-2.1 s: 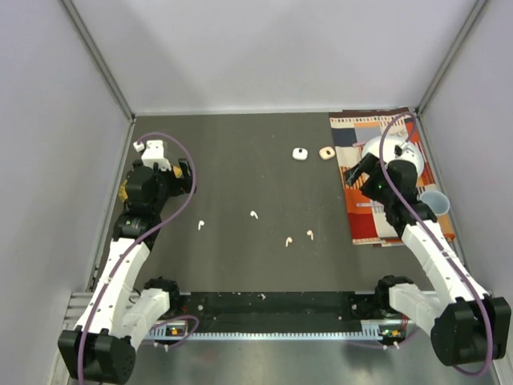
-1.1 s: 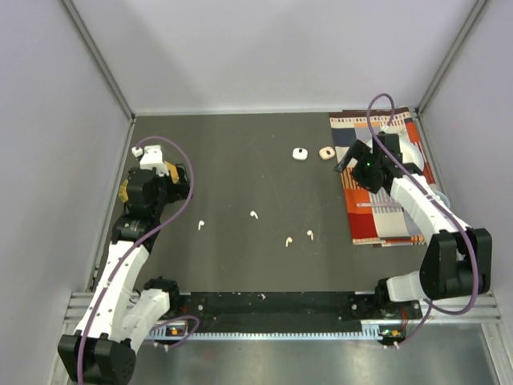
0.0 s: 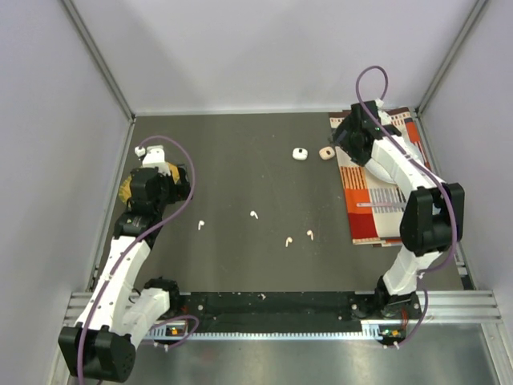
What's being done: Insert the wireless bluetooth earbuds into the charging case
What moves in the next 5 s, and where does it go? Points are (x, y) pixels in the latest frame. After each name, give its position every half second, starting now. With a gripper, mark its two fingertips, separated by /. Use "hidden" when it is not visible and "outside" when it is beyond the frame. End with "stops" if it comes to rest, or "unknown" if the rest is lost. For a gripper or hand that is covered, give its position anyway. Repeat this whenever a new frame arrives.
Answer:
robot's right gripper: (332, 143)/(351, 159) (327, 142)/(344, 159) (325, 136)/(341, 153) (321, 146)/(334, 162) (321, 141)/(336, 158) (323, 126)/(342, 144) (322, 136)/(334, 154) (323, 141)/(332, 158) (323, 144)/(331, 161) (326, 148)/(332, 160) (328, 155)/(333, 164)

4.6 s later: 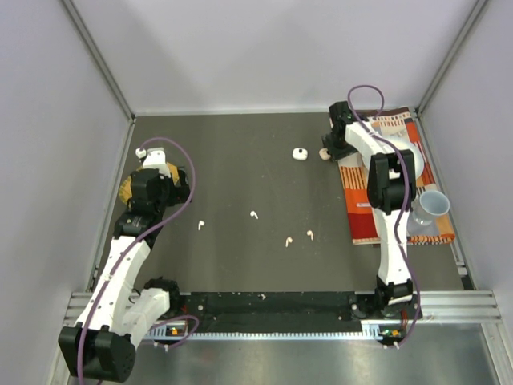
beige charging case: (327, 153) (329, 167) (328, 184) (329, 184) (329, 184) (327, 184) (327, 184) (327, 184) (327, 184) (325, 185) (322, 186)
robot's right gripper: (326, 149)/(332, 160) (329, 163)/(334, 172) (318, 184)/(327, 199) (324, 175)/(345, 186) (325, 179)/(345, 185) (320, 178)/(336, 183) stops

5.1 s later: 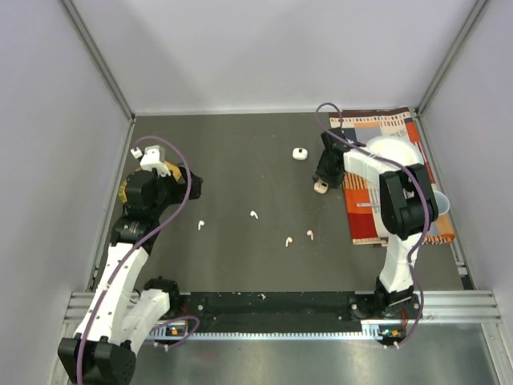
beige charging case: (321, 186) (303, 181) (288, 176) (284, 175) (283, 174) (283, 173) (272, 169) (271, 171) (272, 173) (274, 175) (275, 177)
robot's left gripper: (175, 183)/(201, 179) (224, 185)/(244, 189) (252, 185)/(272, 190) (268, 177)/(286, 183) (278, 175)/(289, 179) (282, 174)/(287, 175) (271, 171)/(277, 175) (266, 170)/(269, 175) (272, 174)/(274, 179) stops
robot's right gripper: (317, 182)/(327, 186) (292, 177)/(299, 186) (285, 167)/(289, 178) (284, 167)/(287, 179) (283, 167)/(286, 179) (283, 166)/(286, 177) (280, 151)/(289, 166) (276, 163)/(281, 177) (274, 167)/(276, 181) (273, 171)/(275, 183) (274, 174)/(274, 183)

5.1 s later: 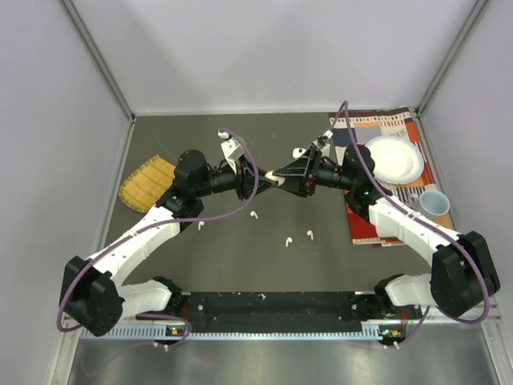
robot's left gripper: (273, 177)/(276, 183) (269, 174)/(277, 190) (264, 170)/(272, 188) (268, 170)/(274, 188) (272, 166)/(277, 182) (273, 169)/(279, 183) (275, 170)/(280, 181) stops

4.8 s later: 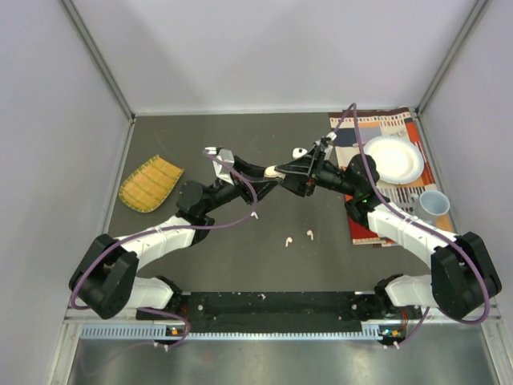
beige charging case: (275, 172) (276, 172) (269, 168) (257, 178) (250, 187) (253, 192) (256, 196) (257, 197) (257, 201) (256, 201) (253, 198)
robot's left gripper: (279, 170)/(282, 178) (280, 171)/(282, 178) (273, 167)/(276, 173) (257, 178)/(260, 185) (255, 184)/(258, 191) (258, 192)/(260, 199) (263, 196)/(265, 203) (264, 196)/(266, 203) (262, 199)/(264, 206) (262, 202)/(263, 210) (258, 199)/(261, 207)
robot's right gripper: (275, 169)/(274, 179) (276, 170)/(275, 179) (278, 170)/(281, 186) (288, 176)/(301, 173) (280, 192)/(294, 184) (266, 194)/(281, 183) (262, 197)/(278, 186) (261, 198)/(277, 188) (259, 198)/(275, 189) (258, 189)/(275, 182) (281, 167)/(300, 160)

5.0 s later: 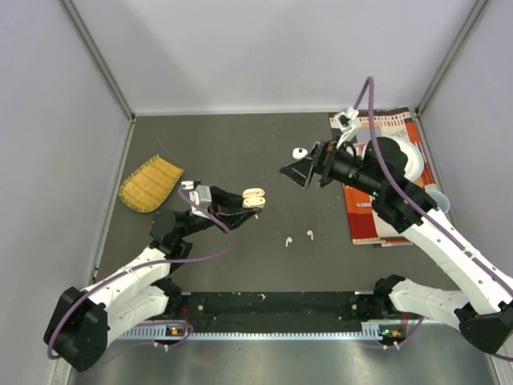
beige charging case: (254, 198) (241, 190) (232, 184) (235, 190) (241, 201) stops
robot's left gripper: (259, 200)/(261, 208) (248, 190)/(251, 197) (238, 183)/(242, 190) (242, 189)/(246, 197) (247, 202)/(251, 209) stops
robot's right gripper: (280, 168)/(298, 161) (300, 189)/(326, 190) (301, 210)/(326, 210) (304, 226)/(327, 224) (305, 230)/(324, 228) (303, 231)/(319, 228) (303, 230)/(319, 228) (305, 231)/(319, 229) (304, 231)/(315, 228) stops

